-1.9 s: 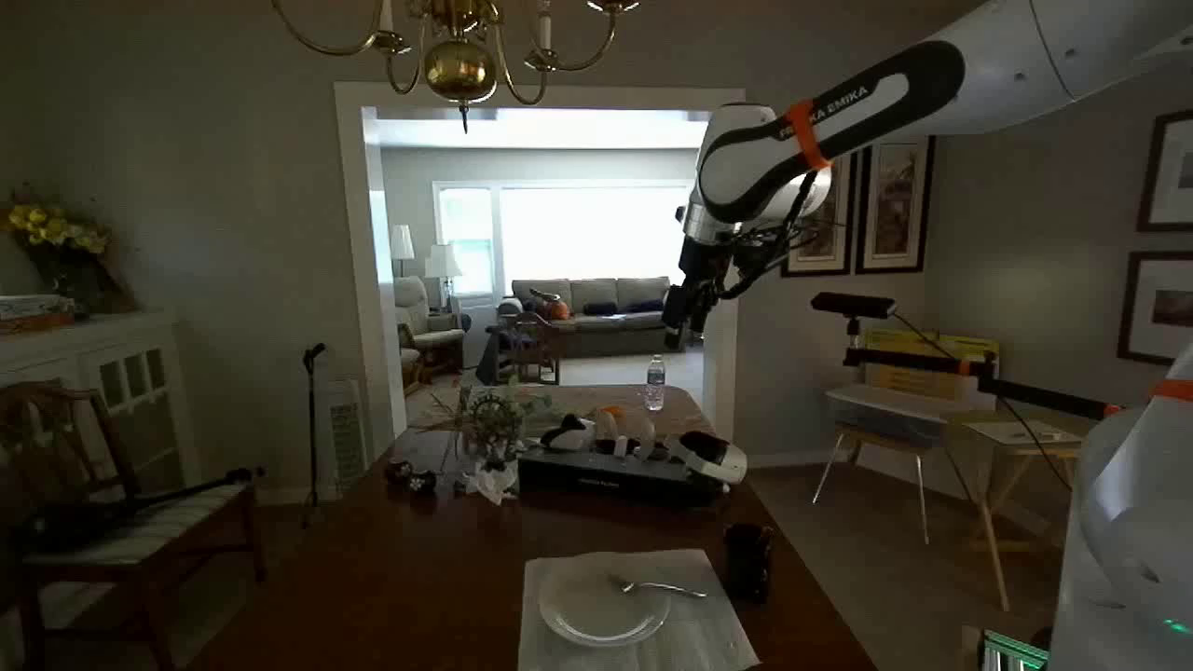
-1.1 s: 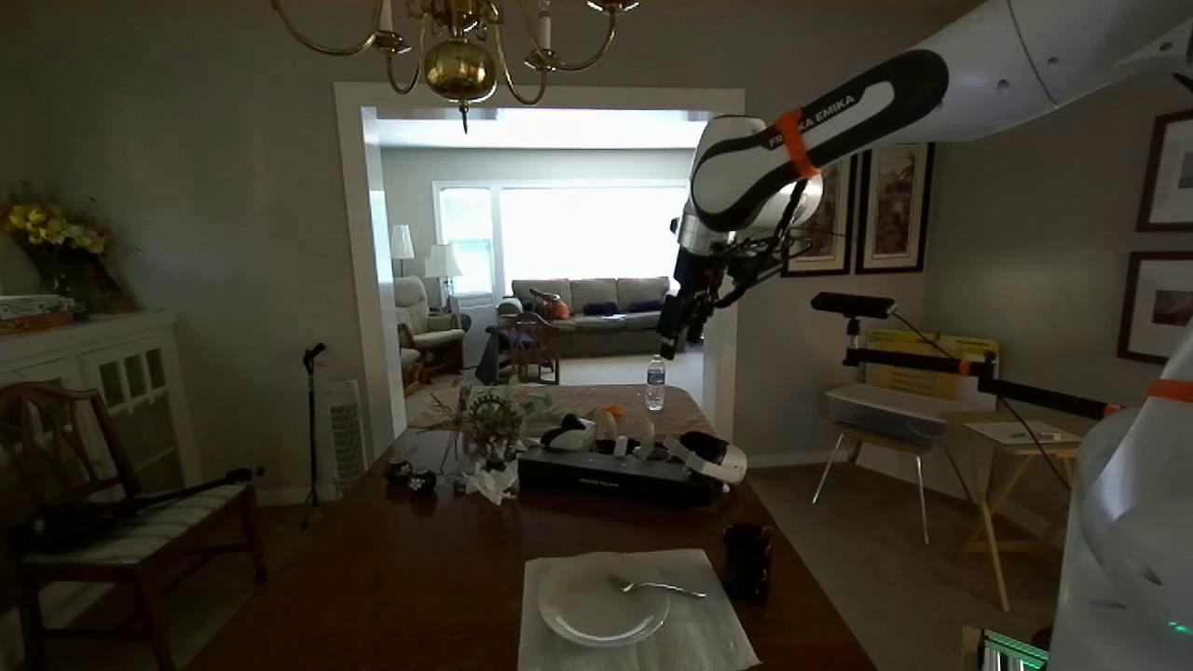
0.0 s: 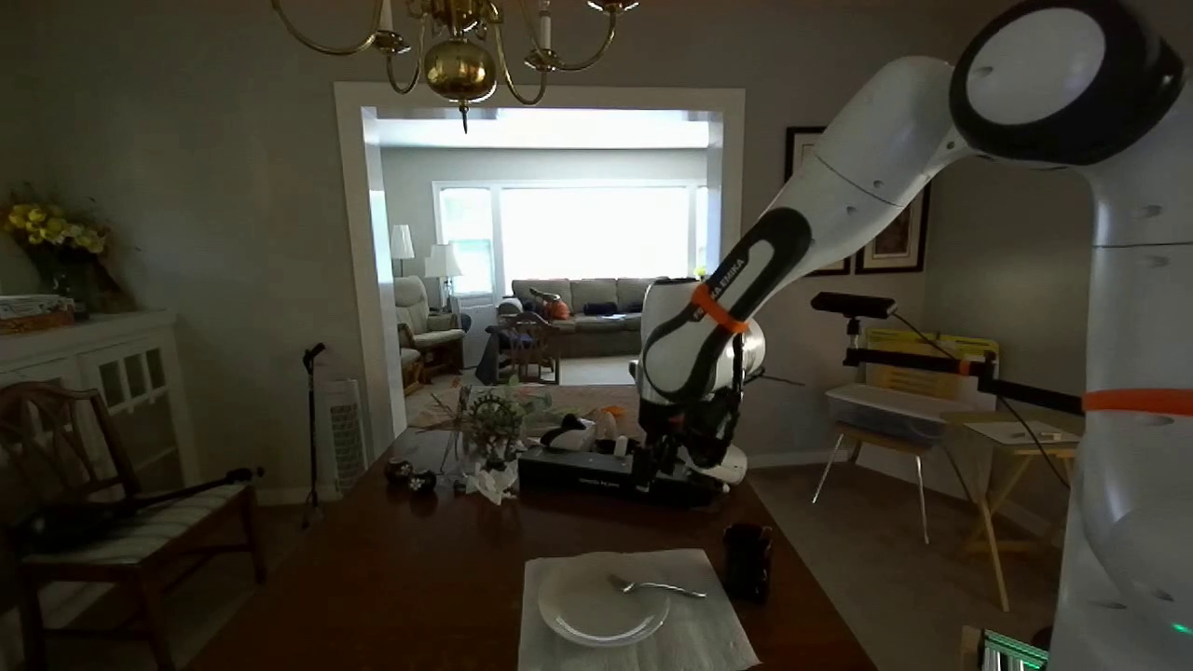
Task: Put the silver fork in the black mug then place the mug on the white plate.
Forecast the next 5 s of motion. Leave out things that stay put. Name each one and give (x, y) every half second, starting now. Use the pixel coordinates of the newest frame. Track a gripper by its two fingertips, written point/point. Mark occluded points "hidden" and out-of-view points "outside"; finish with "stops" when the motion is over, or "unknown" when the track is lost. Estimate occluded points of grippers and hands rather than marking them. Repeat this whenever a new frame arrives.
silver fork: (656, 587) (656, 587) (656, 587) (656, 587) (656, 587) (656, 587) (656, 587) (656, 587) (655, 583) (653, 579) (659, 552)
gripper: (666, 474)/(646, 501) (664, 480)/(643, 508) (671, 508)/(651, 538) (680, 543)/(660, 576) (686, 566)/(673, 589) (692, 574)/(680, 594) (693, 584)/(683, 600) (691, 588)/(682, 603) (689, 592)/(682, 604) (682, 593)/(679, 599) (679, 564)/(676, 571)

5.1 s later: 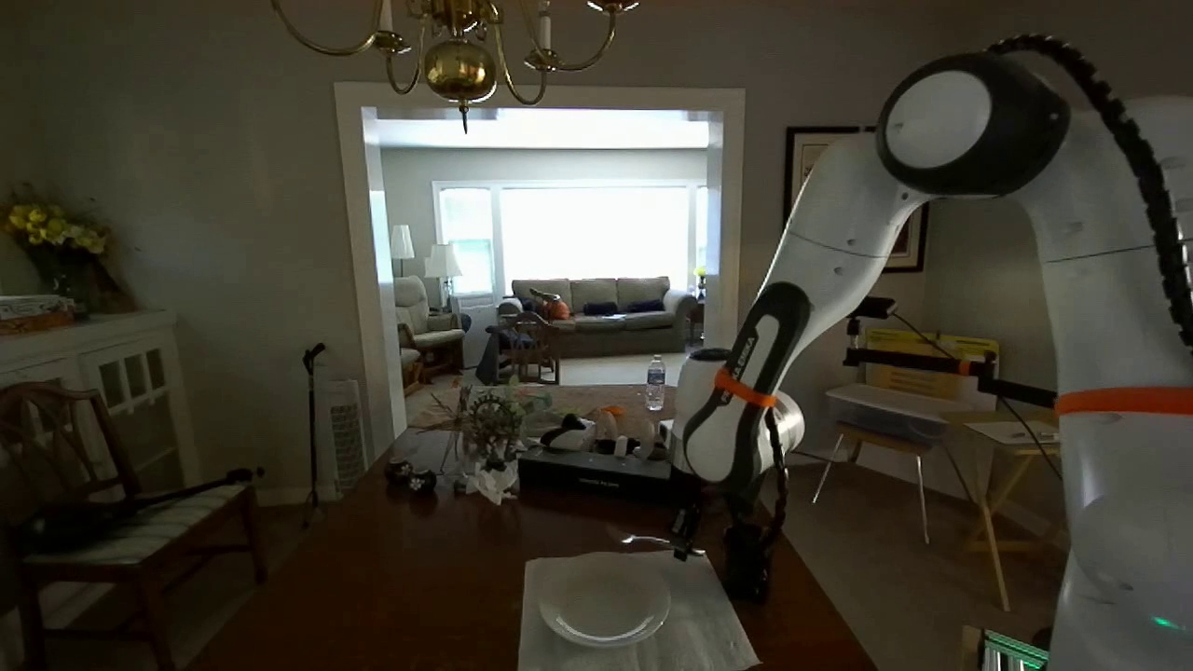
silver fork: (662, 542) (703, 482) (770, 449) (814, 466) (832, 487) (821, 501) (794, 504) (780, 512) (772, 528) (769, 537) (766, 541)
gripper: (683, 552)/(680, 558) (726, 487)/(724, 492) (794, 451)/(795, 456) (845, 461)/(847, 466) (864, 478)/(868, 483) (847, 486)/(850, 491) (820, 486)/(823, 491) (804, 496)/(806, 501) (798, 511)/(802, 516) (794, 516)/(797, 521) (789, 520)/(792, 525)

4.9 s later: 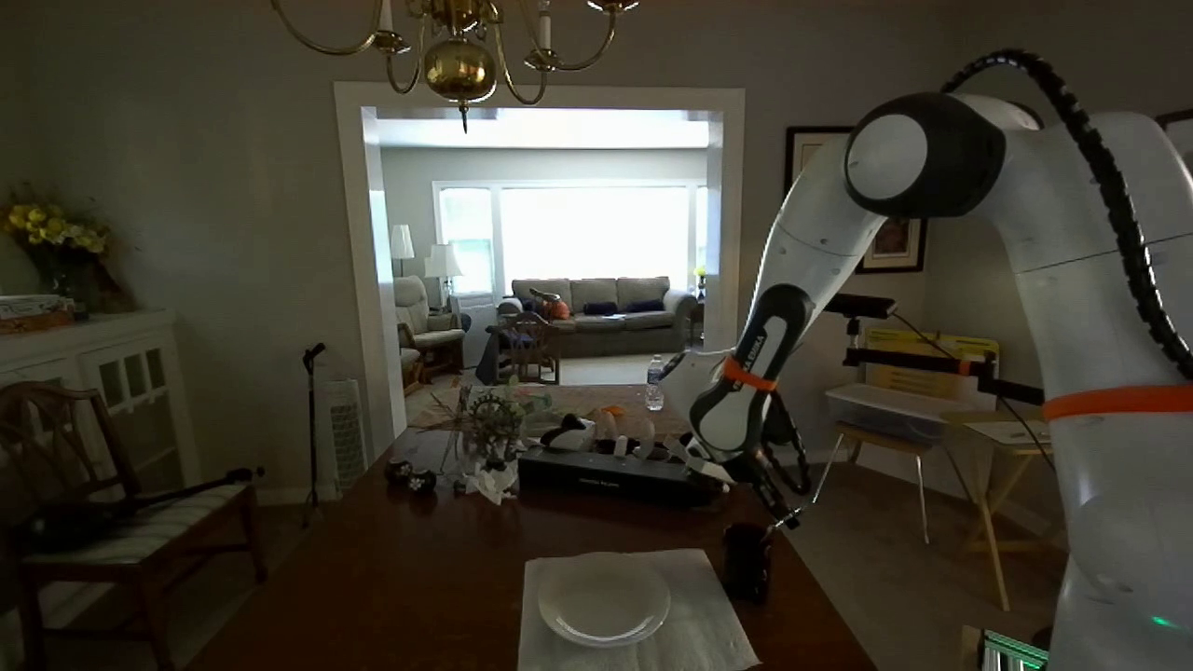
gripper: (792, 518)/(795, 524) (788, 525)/(791, 531) (787, 524)/(791, 533) (771, 504)/(781, 529) (751, 453)/(750, 482) (769, 443)/(746, 474) (807, 468)/(767, 497) (811, 476)/(769, 505) (794, 485)/(747, 508) (803, 518)/(753, 543) (802, 545)/(751, 567)

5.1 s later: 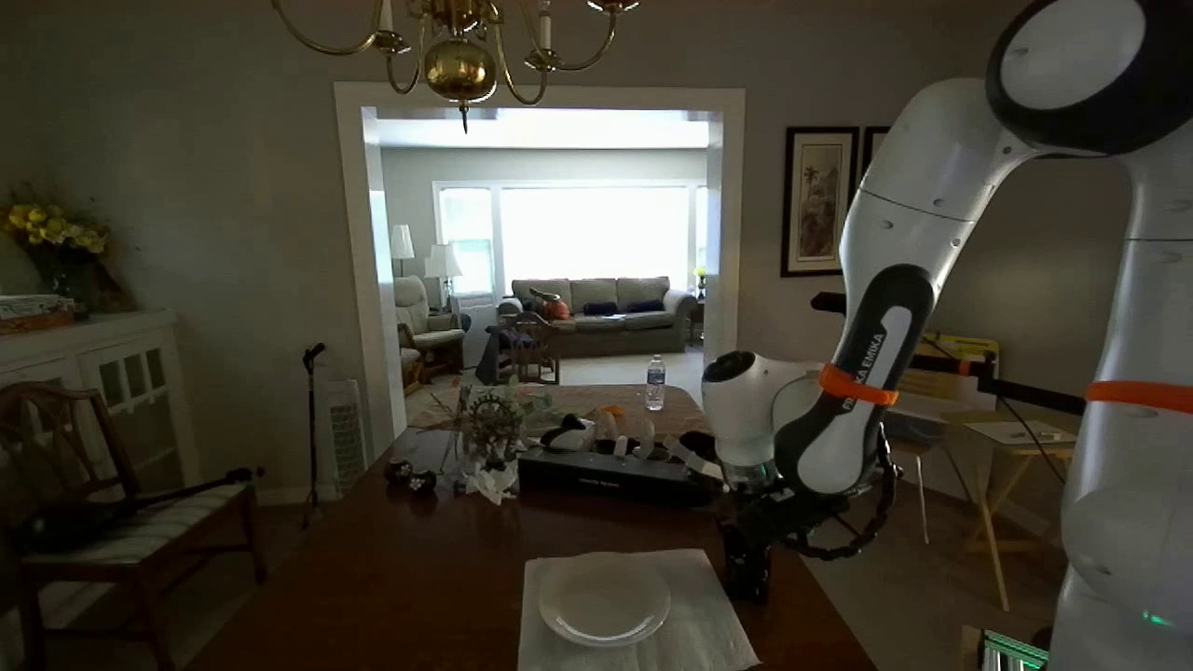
gripper: (801, 547)/(750, 569) (802, 555)/(751, 573) (796, 545)/(746, 564) (790, 552)/(752, 567) (789, 559)/(760, 570) (779, 552)/(751, 562) (774, 562)/(750, 570) (774, 564)/(749, 573) (769, 565)/(752, 571) stops

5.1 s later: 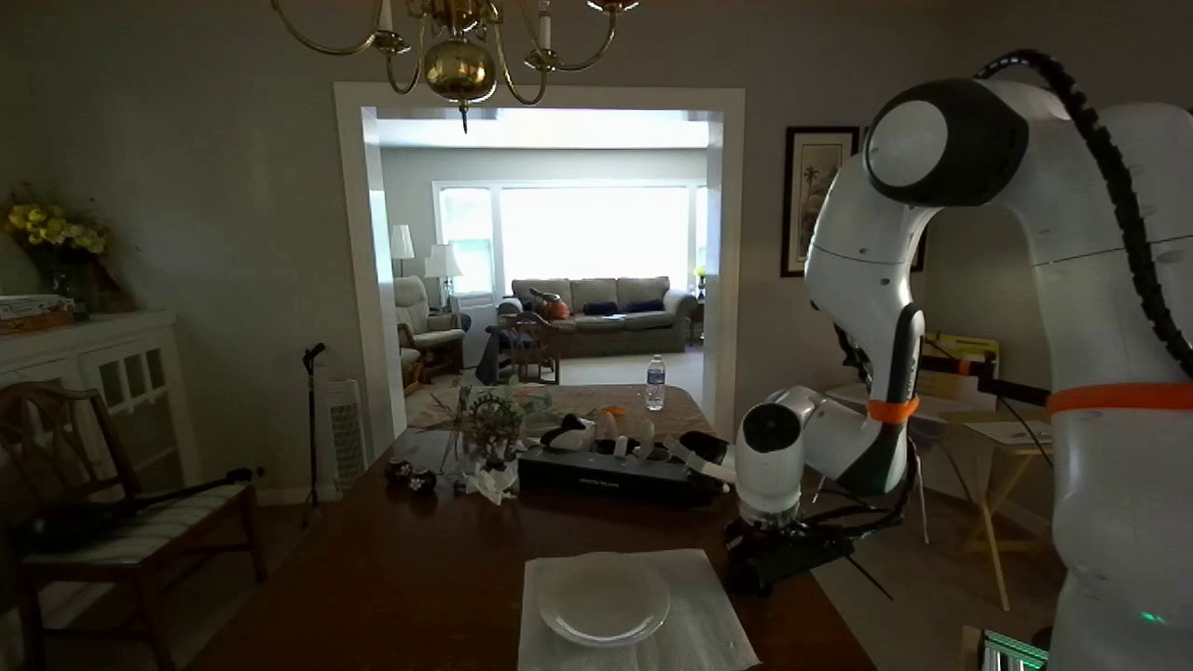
silver fork: (768, 535) (752, 510) (695, 477) (639, 474) (640, 484) (632, 497) (616, 513) (610, 532) (611, 541) stops
black mug: (749, 554) (734, 529) (675, 498) (619, 498) (619, 508) (611, 522) (594, 540) (590, 560) (591, 569) stops
gripper: (765, 561)/(755, 565) (750, 532)/(741, 536) (692, 500)/(684, 505) (640, 496)/(634, 503) (643, 504)/(637, 511) (639, 524)/(633, 531) (616, 534)/(609, 542) (613, 560)/(607, 568) (613, 569)/(608, 578) (615, 571)/(610, 579) (621, 561)/(604, 586)

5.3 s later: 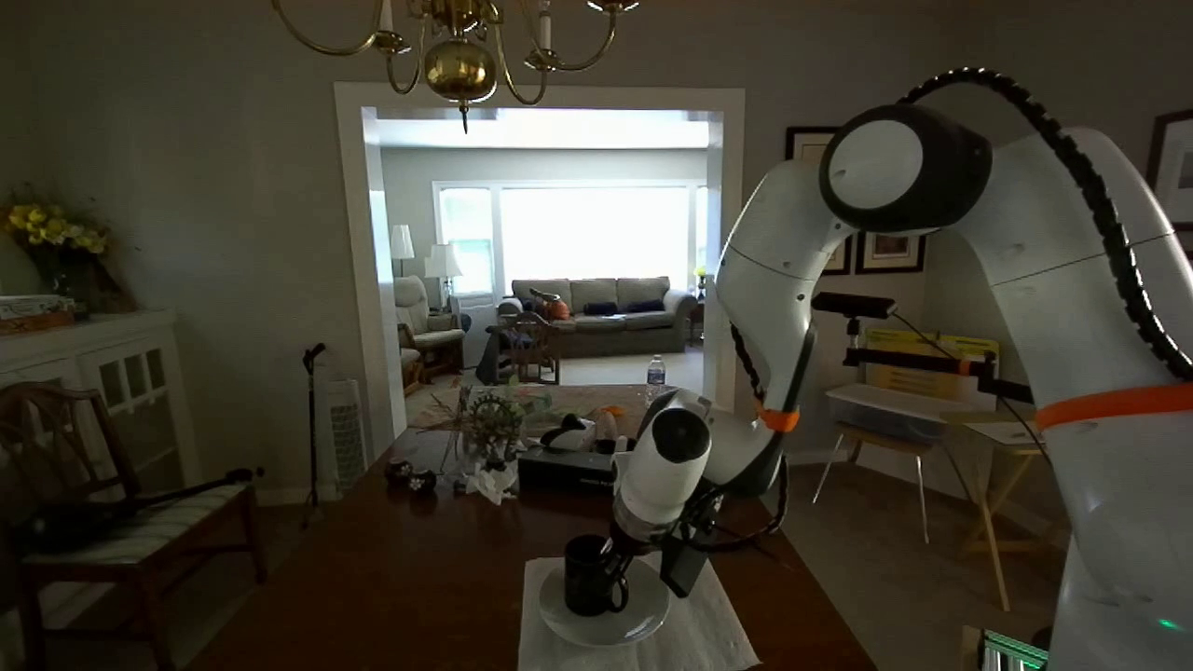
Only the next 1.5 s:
gripper: (626, 552)/(602, 588) (646, 527)/(615, 563) (698, 535)/(659, 564) (690, 511)/(649, 536)

